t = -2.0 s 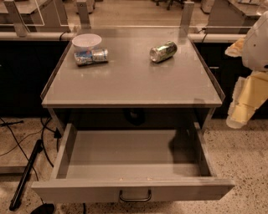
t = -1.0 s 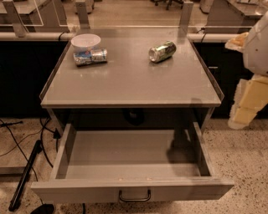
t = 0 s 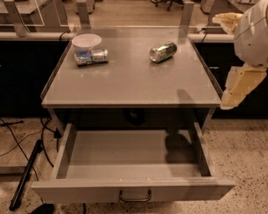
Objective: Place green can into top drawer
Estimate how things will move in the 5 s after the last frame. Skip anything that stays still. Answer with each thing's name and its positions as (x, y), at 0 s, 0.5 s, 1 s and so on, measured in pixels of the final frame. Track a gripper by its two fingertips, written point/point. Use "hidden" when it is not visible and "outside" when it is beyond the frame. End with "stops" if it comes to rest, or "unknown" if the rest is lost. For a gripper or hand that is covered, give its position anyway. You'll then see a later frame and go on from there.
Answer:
robot gripper with yellow fingers: (213, 19)/(224, 107) (200, 7)/(214, 94) (179, 0)/(192, 71) (159, 0)/(171, 53) (137, 0)/(154, 42) (125, 0)/(143, 40) (125, 0)/(144, 42) (128, 0)/(146, 48) (132, 5)/(151, 52) (135, 12)/(159, 54) (139, 19)/(166, 57)

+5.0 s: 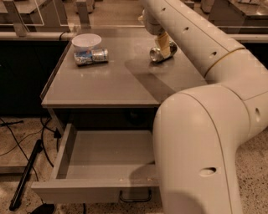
robot gripper with yellow fingers: (139, 19)/(166, 57) (139, 19)/(166, 58) (142, 28)/(167, 64) (151, 35)/(172, 71) (152, 33)/(172, 69) (154, 33)/(173, 67) (156, 33)/(174, 64) (159, 43)/(170, 61) (159, 46)/(167, 59) (159, 45)/(166, 57) (158, 44)/(165, 56)

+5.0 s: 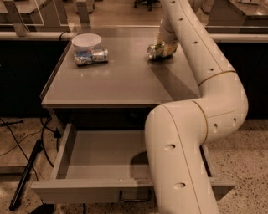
green can: (162, 50) (164, 50) (165, 52) (166, 56) (165, 59) (160, 62) (157, 64) stops
robot gripper with yellow fingers: (158, 44)/(165, 56) (160, 44)/(167, 55) (162, 46)/(169, 56) (163, 48)/(171, 58) (163, 51)/(171, 61) (158, 53)/(167, 64) (155, 55)/(164, 65) (155, 56)/(165, 67) (153, 54)/(168, 71) (150, 50)/(171, 75) (145, 41)/(177, 77)

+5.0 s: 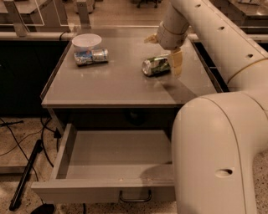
green can: (157, 65) (157, 65) (156, 65) (156, 65) (154, 64) (153, 63) (153, 63) (153, 62) (155, 64) (166, 67) (171, 80)
robot gripper with yellow fingers: (145, 41)/(177, 77) (143, 43)/(175, 78) (145, 48)/(172, 79) (149, 55)/(169, 80) (149, 56)/(164, 76) (149, 55)/(159, 73) (149, 55)/(159, 73) (149, 55)/(158, 73) (151, 56)/(161, 74) (160, 58)/(173, 77) (162, 71)/(178, 90)

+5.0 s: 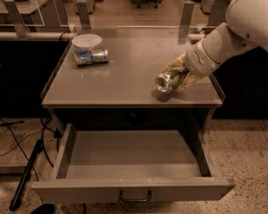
green can: (171, 80) (174, 82) (186, 89) (189, 101) (188, 100) (183, 118) (174, 142) (173, 140) (171, 137) (164, 135) (153, 138)
robot gripper with yellow fingers: (162, 71)/(178, 90) (166, 73)/(181, 93) (176, 78)/(193, 100) (178, 87)/(196, 111) (177, 87)/(195, 111) (173, 105)/(191, 127) (163, 131)/(184, 149) (163, 130)/(183, 148) (162, 128)/(180, 145) (154, 128)/(172, 141) (144, 132)/(161, 144)

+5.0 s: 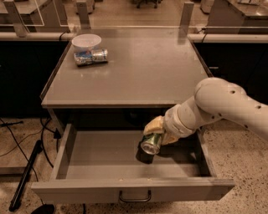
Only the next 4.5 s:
green can: (153, 138) (149, 144) (148, 148) (145, 152) (142, 157) (141, 161) (142, 162) (142, 162) stops
robot gripper with yellow fingers: (144, 132)/(161, 144) (140, 137)/(158, 148) (139, 140)/(157, 151) (136, 145)/(154, 154) (133, 150)/(152, 157) (132, 154)/(150, 160) (133, 156)/(152, 162) (134, 157)/(153, 162) stops

